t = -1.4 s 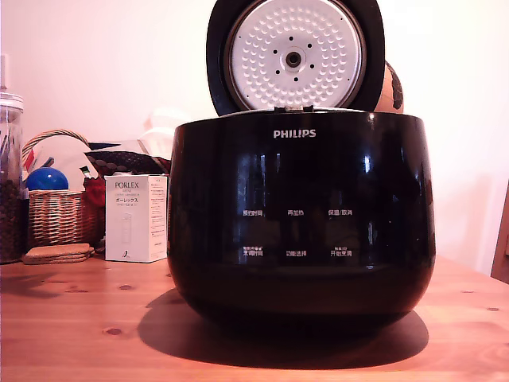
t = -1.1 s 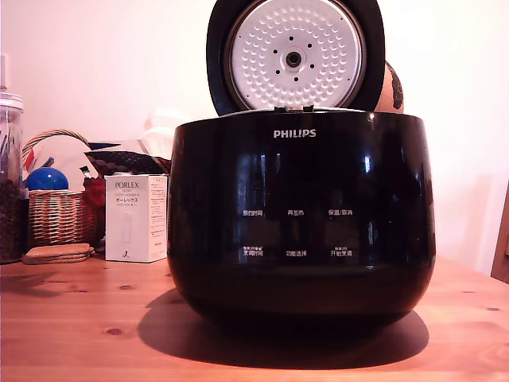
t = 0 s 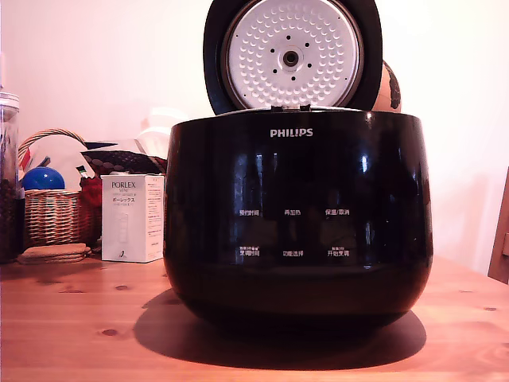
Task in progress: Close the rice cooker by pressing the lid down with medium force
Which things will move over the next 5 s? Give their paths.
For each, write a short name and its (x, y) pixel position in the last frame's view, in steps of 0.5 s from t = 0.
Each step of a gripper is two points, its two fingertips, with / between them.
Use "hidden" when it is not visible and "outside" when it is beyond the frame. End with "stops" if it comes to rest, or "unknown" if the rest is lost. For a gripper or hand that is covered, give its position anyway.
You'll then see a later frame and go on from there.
black rice cooker lid: (293, 50) (292, 50) (292, 50) (293, 51) (295, 52) (296, 54) (296, 54) (296, 54) (297, 56) (297, 58) (298, 62)
black robot gripper: outside outside (274, 24)/(270, 21) (272, 45)/(268, 41) (266, 56)/(262, 53) (255, 9)/(251, 6) (256, 8)/(252, 5) (259, 7)/(255, 5) (260, 23)/(256, 20) (261, 38)/(257, 35) (266, 38)/(262, 35)

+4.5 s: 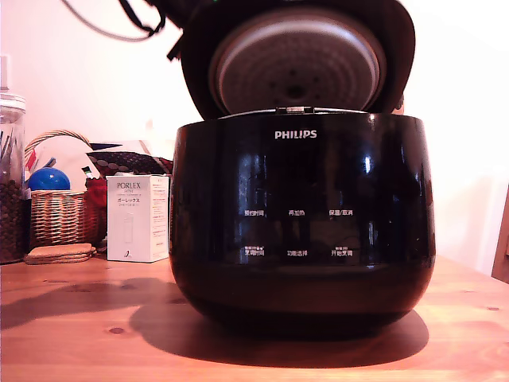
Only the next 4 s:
black rice cooker lid: (297, 58) (298, 62) (300, 75) (300, 83) (298, 86) (298, 88) (303, 92) stops
black robot gripper: (261, 38)/(257, 35) (266, 38)/(262, 35) (270, 38)/(266, 36) (274, 45)/(271, 41) (279, 50)/(276, 46) (282, 53)/(280, 48) (287, 54)/(285, 47) (291, 51)/(288, 43) (272, 50)/(270, 42)

